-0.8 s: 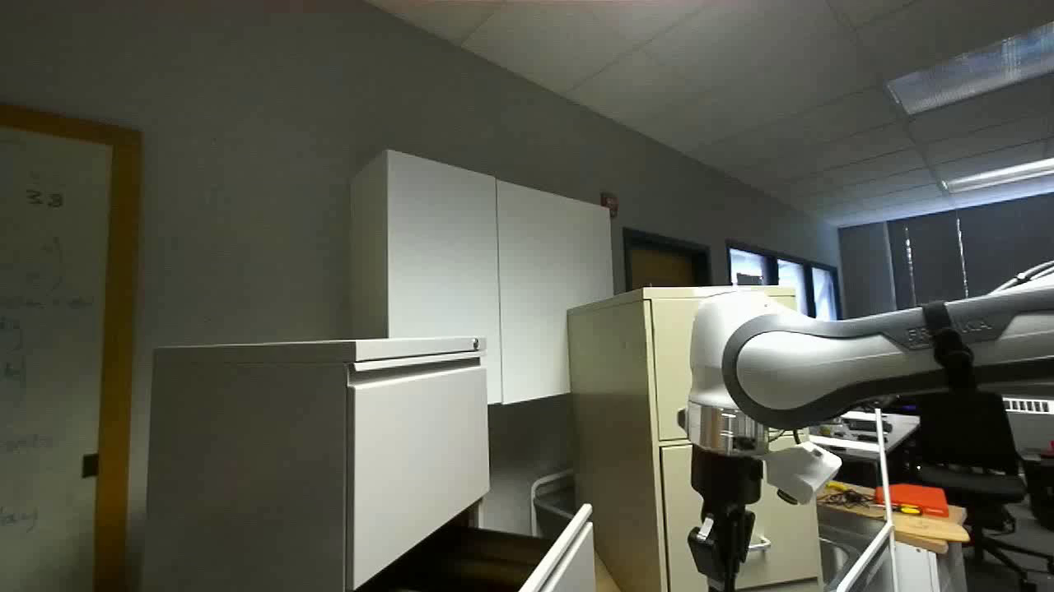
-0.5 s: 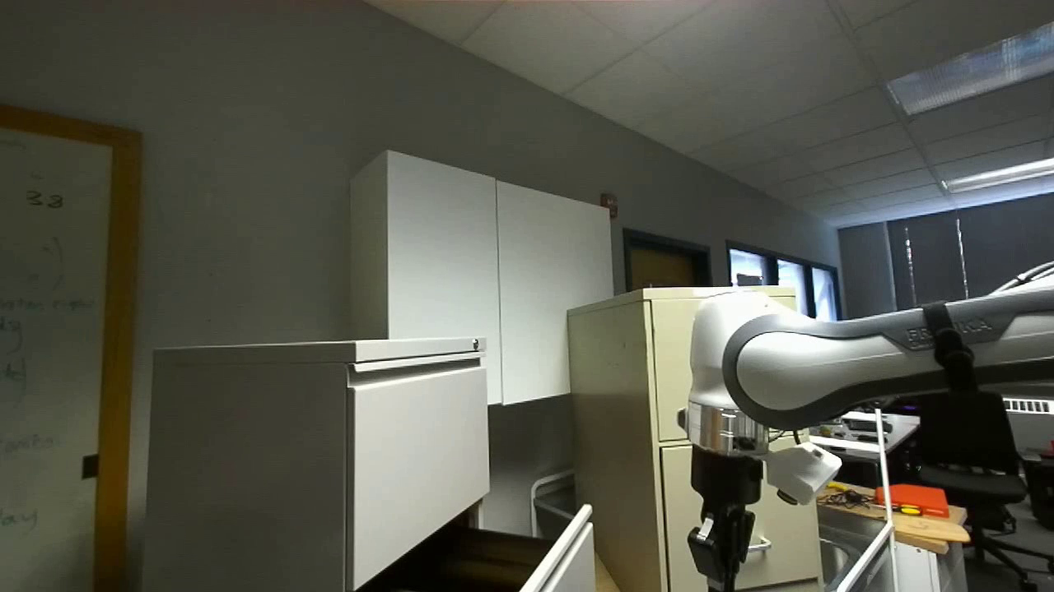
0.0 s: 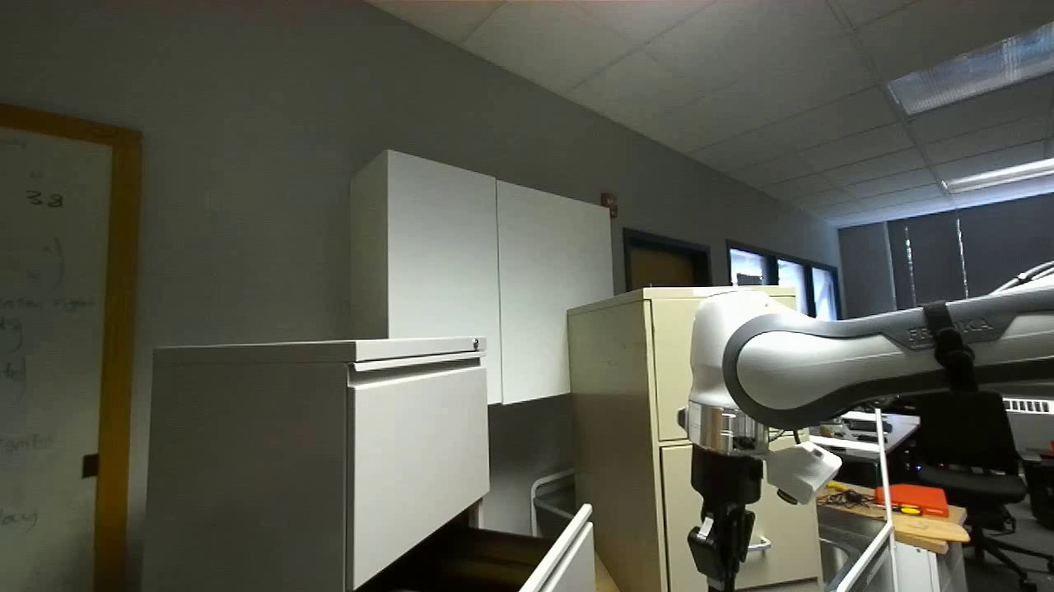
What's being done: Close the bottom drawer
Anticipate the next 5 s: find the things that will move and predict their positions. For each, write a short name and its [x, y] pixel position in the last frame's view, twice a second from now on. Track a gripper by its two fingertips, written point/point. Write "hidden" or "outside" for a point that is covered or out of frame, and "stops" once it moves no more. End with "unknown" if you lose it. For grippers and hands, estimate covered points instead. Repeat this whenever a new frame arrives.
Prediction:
light grey cabinet drawer: [507, 566] [507, 566] [507, 566] [507, 566] [507, 566] [507, 566] [505, 566] [494, 566] [475, 566] [459, 565] [449, 564]
gripper: outside outside outside [713, 571]/outside [674, 559]/[638, 577] [619, 563]/[599, 565] [573, 547]/[573, 547] [556, 549]/[556, 549] [516, 544]/[515, 544] [472, 541]/[471, 541] [433, 531]/[433, 531]

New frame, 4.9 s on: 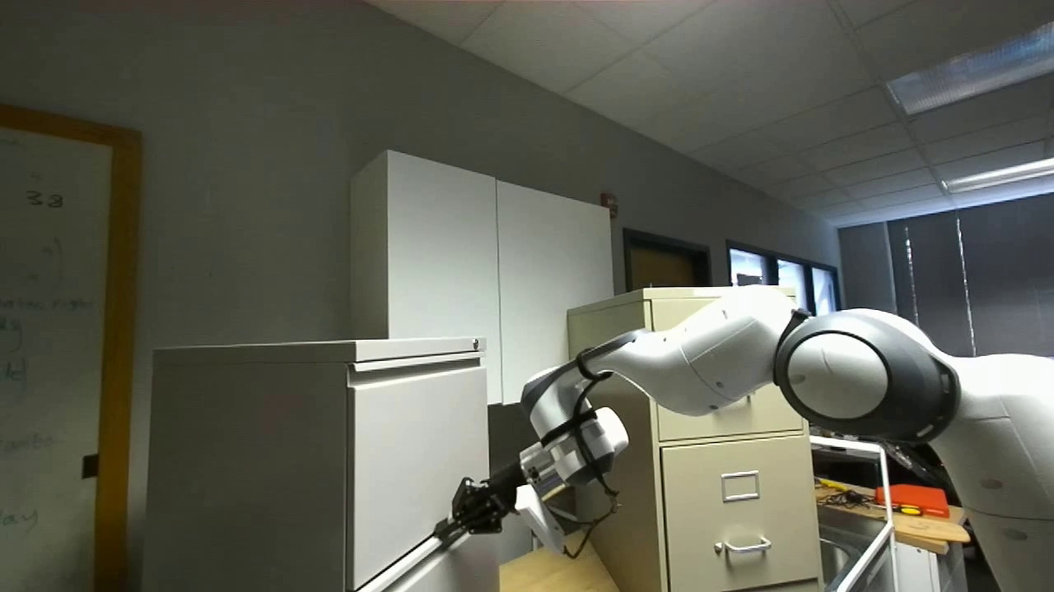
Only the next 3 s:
gripper: [438, 533]/[438, 532] [434, 531]/[434, 531] [472, 528]/[472, 528] [535, 543]/[535, 542] [505, 560]/[504, 559] [468, 556]/[468, 556] [446, 562]/[446, 562]

